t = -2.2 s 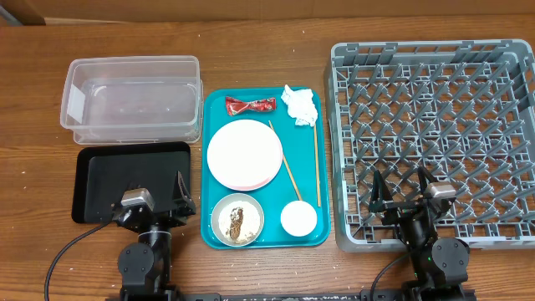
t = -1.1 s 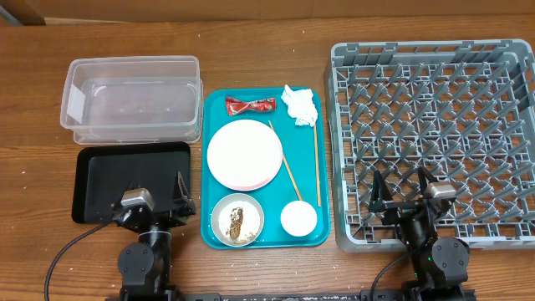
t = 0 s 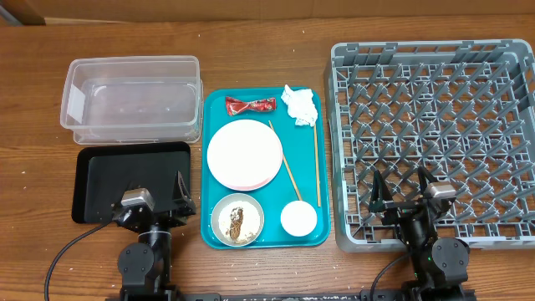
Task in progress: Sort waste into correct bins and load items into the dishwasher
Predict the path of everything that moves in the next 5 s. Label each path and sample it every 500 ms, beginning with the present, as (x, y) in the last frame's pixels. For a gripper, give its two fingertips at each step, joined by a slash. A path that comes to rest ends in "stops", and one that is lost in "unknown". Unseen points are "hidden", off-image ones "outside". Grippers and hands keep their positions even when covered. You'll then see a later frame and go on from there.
white cup: (298, 218) (298, 218) (298, 218) (298, 218) (298, 218) (298, 218) (297, 218) (299, 186) (298, 158) (298, 157) (303, 163)
robot's left gripper: (136, 181)/(178, 173) (131, 182)/(174, 173) (143, 179)/(185, 174) (178, 172)/(214, 184) (179, 173)/(217, 176) (237, 192)/(269, 199) (276, 206)/(297, 216) (293, 191)/(293, 191) (288, 147)/(288, 147) (286, 149)/(286, 149) (299, 159)/(299, 159)
robot's right gripper: (377, 171)/(419, 166) (377, 171)/(419, 166) (372, 173)/(413, 166) (358, 186)/(392, 169) (361, 165)/(399, 155) (350, 147)/(386, 141) (351, 143)/(386, 140) (351, 145)/(385, 143) (329, 157)/(347, 143) (314, 188)/(313, 160) (297, 184)/(300, 157)

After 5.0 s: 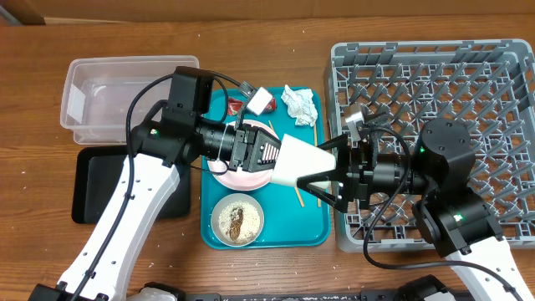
white cup: (303, 163) (318, 165) (376, 177) (372, 192) (367, 199) stops
grey bowl: (237, 220) (237, 220) (237, 220) (237, 220) (237, 220) (237, 220) (236, 220) (230, 218) (203, 197) (171, 171) (143, 164)
brown food scrap: (236, 223) (236, 223) (236, 223) (236, 223) (236, 223) hidden hidden (228, 222) hidden hidden (154, 211)
robot's left gripper: (299, 159)/(299, 159) (288, 154)/(297, 159) (254, 154)/(278, 153) (248, 160)/(276, 159) (230, 188)/(261, 190) (252, 222)/(276, 227) (262, 226)/(268, 227) (257, 228)/(258, 228) (207, 183)/(207, 182) (173, 161)/(173, 161) (140, 155)/(140, 155)
robot's right gripper: (297, 184)/(300, 157) (305, 172)/(312, 157) (372, 192)/(398, 197) (354, 191)/(391, 200) (349, 145)/(389, 154) (347, 134)/(385, 146) (347, 136)/(386, 149) stops

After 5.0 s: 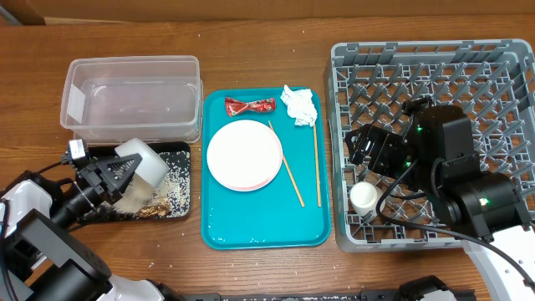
grey bowl: (143, 164) (143, 164) (154, 165) (169, 166) (196, 181) (224, 197) (246, 209) stops
robot's left gripper: (140, 155)/(140, 155) (139, 156)/(139, 156) (153, 152)/(153, 152) (182, 168)/(183, 168) (234, 194)/(234, 194) (266, 214)/(266, 214) (258, 220)/(273, 225) (247, 116)/(280, 122) (252, 93)/(281, 108) (264, 102)/(264, 102) (209, 56)/(209, 56)
robot's right gripper: (347, 138)/(386, 150) (347, 138)/(386, 150) (347, 138)/(386, 150) (347, 138)/(386, 151) (345, 140)/(384, 153) (346, 147)/(385, 160) (346, 148)/(385, 161) (346, 148)/(386, 161) (343, 149)/(382, 163) stops

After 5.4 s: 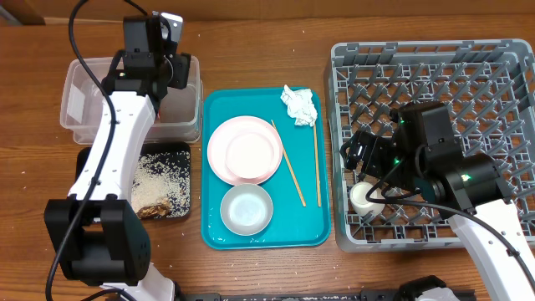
crumpled white napkin: (300, 105) (300, 105) (300, 106) (299, 106) hidden hidden hidden hidden hidden hidden (156, 112)
robot's left gripper: (160, 56)/(186, 63) (257, 67)/(279, 81) (298, 109)/(310, 118) (283, 97)/(283, 97) (169, 90)/(181, 89) (140, 98)/(178, 92) (159, 158)/(197, 157) (155, 164)/(208, 164) (156, 164)/(208, 163) (156, 164)/(208, 163) (143, 170)/(198, 171)
robot's right gripper: (342, 151)/(381, 164) (342, 152)/(381, 165) (342, 153)/(382, 166) (342, 154)/(382, 167) (342, 154)/(382, 167) (343, 155)/(381, 166) (334, 160)/(374, 162) stops

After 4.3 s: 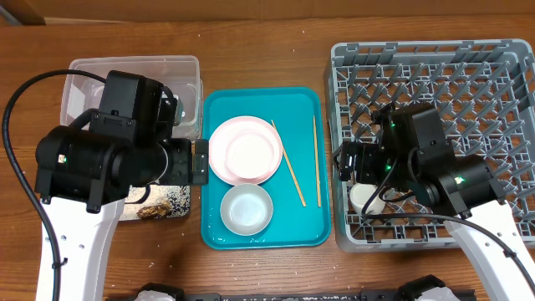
grey bowl: (247, 209) (247, 209) (247, 209) (247, 209) (247, 209) (247, 209) (247, 209) (247, 209) (251, 207) (333, 147) (391, 116)
robot's left gripper: (156, 164)/(208, 163) (153, 166)/(207, 166) (133, 134)/(191, 141) (128, 179)/(179, 177) (148, 187)/(189, 181) stops
robot's right gripper: (333, 159)/(374, 161) (333, 159)/(374, 161) (333, 159)/(374, 161) (333, 159)/(374, 161) (333, 159)/(374, 161) (333, 159)/(374, 161) (314, 146)/(344, 147) (256, 202)/(285, 203) (273, 212)/(274, 212) (346, 157)/(346, 157) (481, 132)/(481, 132)

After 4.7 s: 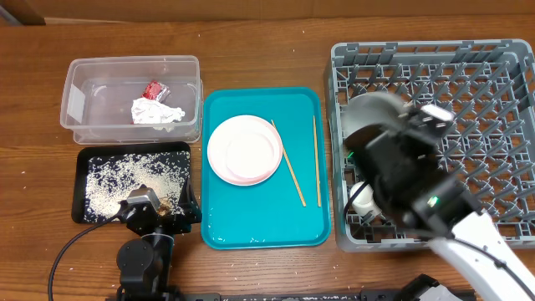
grey bowl: (374, 117) (403, 115) (432, 112) (434, 111) (428, 110) (428, 107) (441, 109) (425, 124) (402, 136) (396, 139) (395, 139)
robot's right gripper: (415, 135)/(416, 135) (478, 134)/(478, 134) (460, 133)/(460, 133) (455, 130)/(455, 130) (451, 130)/(451, 130) (445, 123)/(445, 123) (453, 129)/(453, 129) (433, 138)/(452, 143) (339, 114)/(373, 119) (271, 142)/(293, 142) (272, 156)/(275, 156)

